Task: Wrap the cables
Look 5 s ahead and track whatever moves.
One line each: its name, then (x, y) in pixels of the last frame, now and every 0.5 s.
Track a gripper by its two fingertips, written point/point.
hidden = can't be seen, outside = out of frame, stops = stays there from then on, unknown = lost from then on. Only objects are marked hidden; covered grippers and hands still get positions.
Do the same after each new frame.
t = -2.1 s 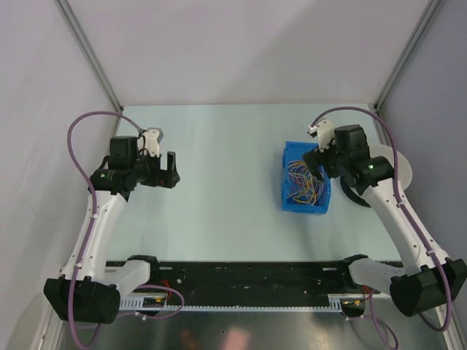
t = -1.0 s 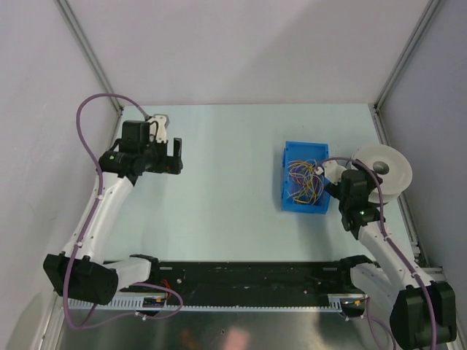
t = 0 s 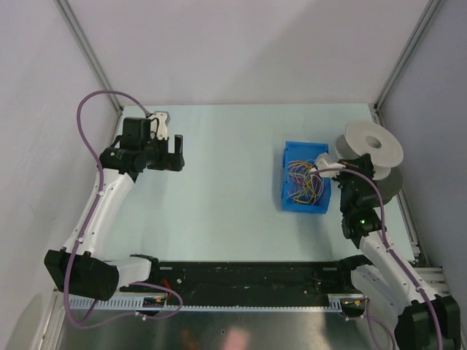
white spool: (369, 149) (260, 143) (227, 172) (227, 186) (227, 202) stops
thin white cable: (307, 180) (307, 180) (307, 180) (307, 180) (307, 180) (307, 180) (307, 180) (307, 180) (307, 180) (308, 175) (314, 150)
robot's left gripper: (158, 160)/(183, 163) (152, 151)/(174, 148) (150, 150)/(170, 146) (151, 153)/(170, 149) (146, 151)/(167, 149) (145, 130)/(169, 137) (199, 125)/(214, 148) (220, 143)/(230, 167) (220, 143)/(230, 167) (220, 144)/(230, 167) (230, 123)/(242, 146)
robot's right gripper: (366, 154)/(366, 154) (264, 143)/(264, 143) (229, 178)/(229, 178) (230, 198)/(227, 180) (222, 243)/(214, 219) (247, 176)/(256, 151) (310, 160)/(323, 149) (311, 174)/(316, 166) (316, 178)/(319, 172) (316, 174)/(316, 174) (326, 133)/(326, 133)

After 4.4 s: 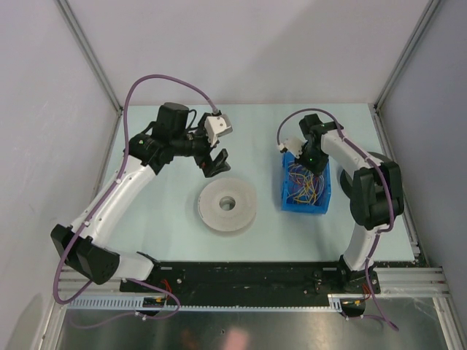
thin white cable: (307, 180) (313, 155) (318, 129) (324, 104) (300, 104) (276, 104) (252, 104) (246, 112) (240, 120) (234, 130) (229, 149)
robot's left gripper: (220, 144)/(230, 167) (226, 129)/(238, 151) (261, 102)/(272, 126) (264, 104)/(275, 127) (248, 101)/(260, 124) (192, 109)/(208, 130) (207, 107)/(215, 122) (227, 112)/(230, 120) (237, 117)/(237, 117) (227, 108)/(227, 108) (218, 132)/(218, 132)
robot's right gripper: (317, 175)/(317, 175) (324, 138)/(324, 138) (335, 112)/(335, 112) (349, 75)/(349, 75) (355, 36)/(355, 36) (281, 58)/(281, 58) (260, 86)/(260, 86) (254, 91)/(254, 91) (253, 92)/(253, 92) (264, 112)/(277, 91) (238, 142)/(243, 114)

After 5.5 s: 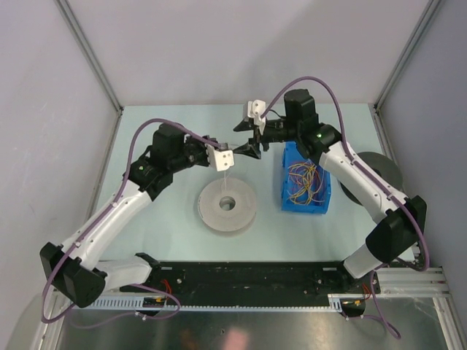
thin white cable: (227, 166) (228, 167) (236, 140) (251, 111) (238, 158) (239, 159) (240, 159) (238, 165) (236, 166) (237, 163) (237, 160)
robot's left gripper: (216, 140)/(216, 140) (219, 138)/(219, 138) (200, 122)/(210, 144) (196, 121)/(205, 136) (205, 138)/(209, 145) (221, 151)/(222, 154) (222, 156)/(222, 156) (218, 141)/(218, 141) (216, 134)/(216, 134) stops
robot's right gripper: (233, 151)/(234, 131) (228, 145)/(229, 139) (245, 122)/(245, 122) (252, 100)/(252, 100) (243, 134)/(243, 134) (239, 136)/(239, 136) (241, 141)/(241, 141) (233, 158)/(233, 158) (229, 170)/(229, 155) (226, 150)/(233, 125) (215, 148)/(219, 132)

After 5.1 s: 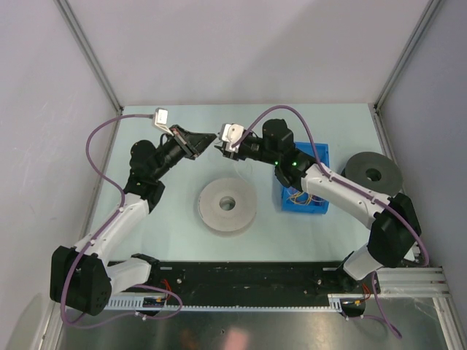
white spool: (227, 205) (227, 205) (227, 205) (227, 205) (227, 205) (227, 193) (226, 201) (221, 205) (218, 206) (220, 206) (223, 207)
robot's left gripper: (215, 134)/(215, 134) (215, 134)/(215, 134) (210, 135)/(214, 134) (196, 173)/(208, 171) (209, 204)/(214, 202) (215, 191)/(215, 191) (216, 210)/(216, 210) (215, 205)/(217, 221) (191, 176)/(199, 191) (206, 192)/(207, 197) (214, 192)/(214, 195)
robot's right gripper: (215, 146)/(218, 135) (218, 139)/(218, 139) (223, 138)/(223, 138) (257, 119)/(257, 119) (287, 102)/(287, 102) (277, 117)/(277, 117) (259, 166)/(259, 166) (248, 189)/(248, 189) (243, 181)/(243, 181) (228, 191)/(228, 191) (224, 198)/(224, 198)

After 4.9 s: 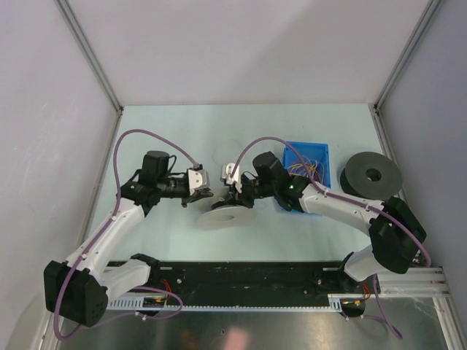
robot's left gripper: (213, 193)/(214, 194) (209, 176)/(213, 202) (216, 184)/(217, 196) (219, 187)/(220, 196) (220, 190)/(220, 191) (220, 190)/(220, 190) (219, 188)/(219, 188) (220, 189)/(220, 189) (220, 190)/(220, 190) (220, 189)/(220, 191) (223, 188)/(223, 195)
robot's right gripper: (225, 201)/(225, 201) (223, 190)/(223, 190) (221, 191)/(221, 191) (220, 191)/(220, 191) (220, 192)/(220, 192) (221, 191)/(221, 191) (228, 193)/(231, 184) (229, 196)/(234, 179) (225, 195)/(227, 189) (225, 194)/(225, 193) (225, 194)/(225, 193)

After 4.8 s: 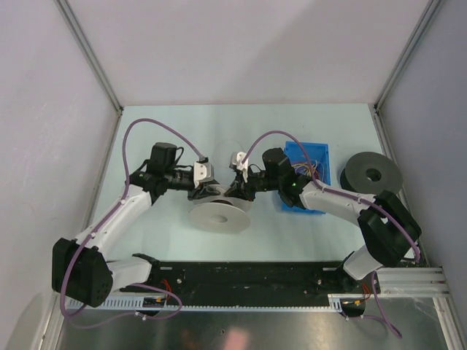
white spool: (220, 209) (221, 208) (217, 201) (212, 190) (208, 182) (204, 178) (200, 174) (197, 169) (195, 151) (191, 121) (189, 103)
thin white cable: (229, 164) (229, 164) (230, 165) (228, 162) (226, 160) (225, 161) (224, 161) (222, 161) (215, 154) (202, 135) (194, 117)
robot's left gripper: (220, 186)/(221, 193) (224, 191)/(224, 191) (219, 187)/(219, 187) (208, 173)/(208, 173) (205, 167)/(205, 167) (201, 164)/(201, 164) (197, 157)/(197, 157) (188, 152)/(188, 152) (178, 131)/(178, 131) (167, 114)/(167, 114) (157, 85)/(157, 85)
robot's right gripper: (225, 194)/(225, 193) (225, 193)/(225, 192) (235, 192)/(238, 178) (251, 192)/(255, 175) (236, 199)/(241, 185) (227, 197)/(232, 187) (234, 193)/(234, 193) (242, 190)/(242, 190) (235, 179)/(235, 179) (217, 178)/(223, 164) (218, 177)/(227, 156)

